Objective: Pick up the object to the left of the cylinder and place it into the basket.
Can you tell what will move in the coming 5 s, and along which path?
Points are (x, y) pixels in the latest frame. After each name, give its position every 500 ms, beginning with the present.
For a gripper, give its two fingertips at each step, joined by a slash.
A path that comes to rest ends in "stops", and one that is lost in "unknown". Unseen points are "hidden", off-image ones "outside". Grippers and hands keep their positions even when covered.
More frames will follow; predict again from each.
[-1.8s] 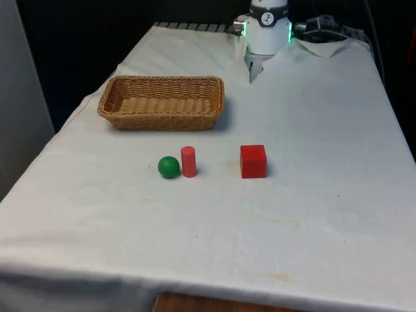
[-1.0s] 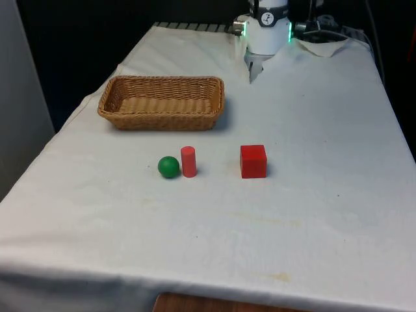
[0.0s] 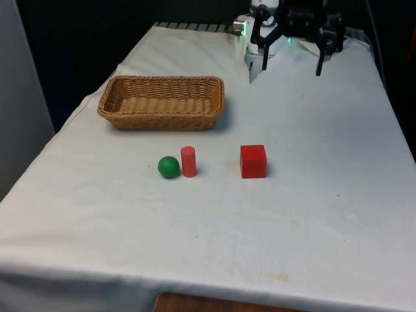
red cube: (254, 161) (254, 161) (254, 161) (254, 161) (254, 161) (254, 161) (254, 161) (254, 161) (251, 161) (249, 155) (245, 139)
black two-finger gripper: (264, 69)/(318, 75) (260, 86)/(313, 91) (257, 103)/(308, 107) (252, 120)/(300, 123) (244, 134)/(290, 137) (238, 144)/(284, 147) (228, 155)/(274, 157) (228, 161)/(273, 162) (234, 165)/(267, 166) (234, 160)/(263, 160) (231, 144)/(259, 144)

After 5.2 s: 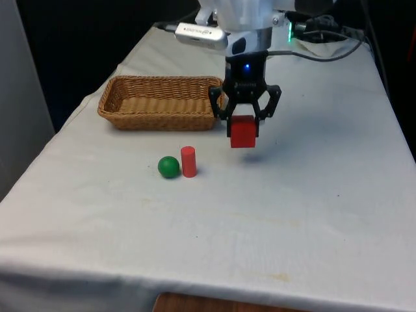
red cube: (243, 131) (232, 115) (219, 106) (205, 101) (194, 95) (187, 87) (179, 83) (164, 86) (164, 96) (164, 100) (165, 101)
black two-finger gripper: (229, 136)/(257, 136) (218, 120)/(247, 120) (205, 110)/(233, 110) (191, 105)/(219, 105) (180, 99)/(208, 99) (174, 91)/(200, 92) (166, 86)/(191, 87) (152, 90)/(177, 91) (152, 98)/(176, 101) (149, 99)/(177, 103) (146, 95)/(179, 99)

